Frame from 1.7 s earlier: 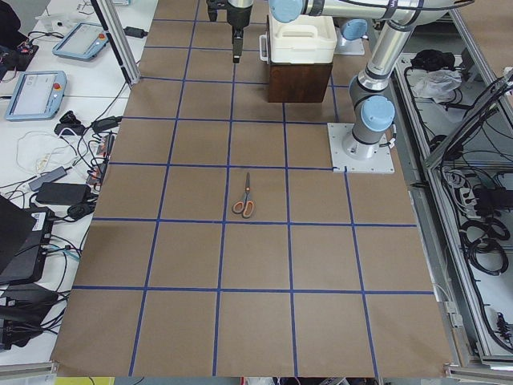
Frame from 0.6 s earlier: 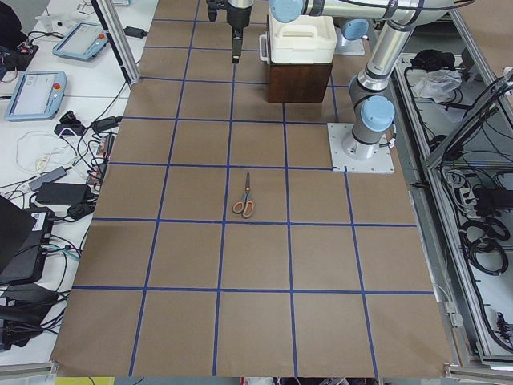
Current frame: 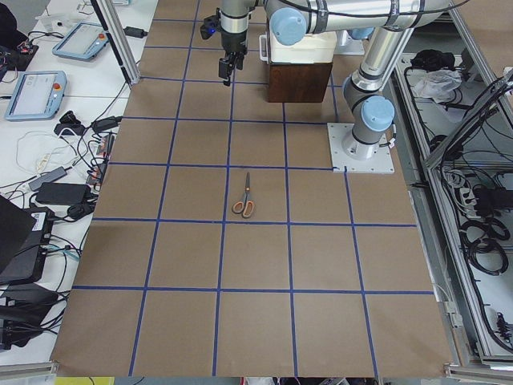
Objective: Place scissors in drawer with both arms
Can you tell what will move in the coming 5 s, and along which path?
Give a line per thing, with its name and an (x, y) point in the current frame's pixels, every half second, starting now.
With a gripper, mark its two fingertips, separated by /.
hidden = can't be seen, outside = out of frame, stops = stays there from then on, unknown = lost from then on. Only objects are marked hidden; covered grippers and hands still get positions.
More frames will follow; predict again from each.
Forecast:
orange-handled scissors: (244, 201) (244, 201) (244, 201) (244, 201) (244, 201) (244, 201) (245, 201) (244, 199) (238, 197) (232, 194) (220, 164)
robot's left gripper: (228, 85)/(239, 70) (236, 127)/(250, 111) (236, 158)/(258, 147) (227, 179)/(250, 177) (234, 192)/(256, 194) (239, 196)/(261, 198) (241, 197)/(258, 199) (241, 197)/(254, 198) (240, 197)/(249, 198) (229, 191)/(237, 192) (218, 168)/(227, 169)
robot's right gripper: (249, 21)/(237, 13) (247, 23)/(234, 13) (253, 23)/(235, 19) (254, 31)/(235, 33) (250, 38)/(231, 41) (254, 44)/(235, 48) (256, 45)/(238, 50) (259, 46)/(241, 52) (261, 46)/(244, 52) stops

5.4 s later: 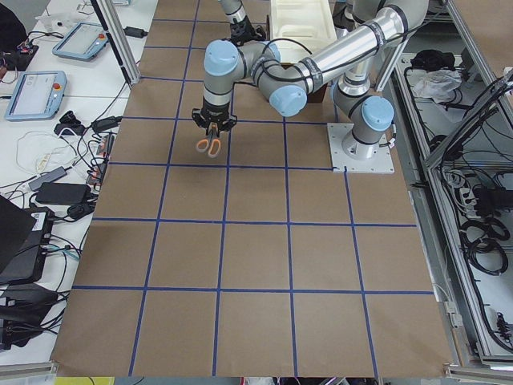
orange-handled scissors: (211, 139) (218, 100) (224, 74) (229, 73) (234, 73) (236, 72) (236, 72) (236, 72) (238, 67) (241, 57) (243, 47)
wooden drawer with white handle: (284, 53) (281, 53) (276, 53) (267, 53) (257, 53) (252, 53) stops
robot's left gripper: (209, 132)/(218, 134) (208, 90)/(216, 91) (223, 72)/(232, 72) (230, 70)/(238, 69) (234, 72)/(243, 71) (234, 72)/(243, 72) (234, 72)/(242, 71) (233, 72)/(242, 72) (233, 73)/(242, 72) (235, 63)/(243, 62) (239, 47)/(247, 47)
robot's right gripper: (264, 50)/(247, 56) (261, 52)/(244, 57) (255, 53)/(238, 56) (249, 53)/(231, 56) (242, 52)/(224, 55) (235, 54)/(218, 56) (231, 53)/(213, 56) (226, 49)/(208, 52) (224, 49)/(206, 52) (222, 46)/(203, 48) (219, 8)/(200, 7)

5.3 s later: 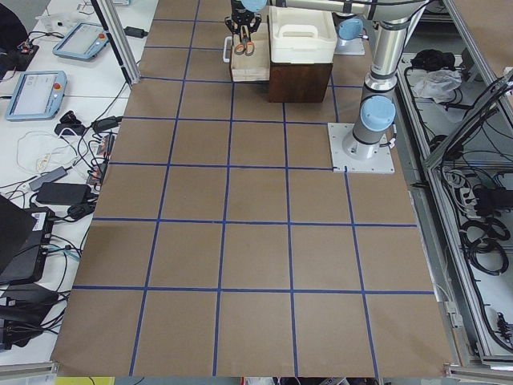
orange-handled scissors: (244, 43) (246, 44) (248, 45) (250, 47) (251, 50) (252, 52) stops
robot's left gripper: (242, 43)/(249, 42) (242, 41)/(249, 40) (247, 46)/(254, 44) (250, 49)/(256, 47) (250, 50)/(256, 48) (249, 48)/(261, 45) (244, 39)/(262, 34) (226, 33)/(244, 28) (216, 42)/(230, 33) (235, 47)/(243, 35) (240, 52)/(245, 37)

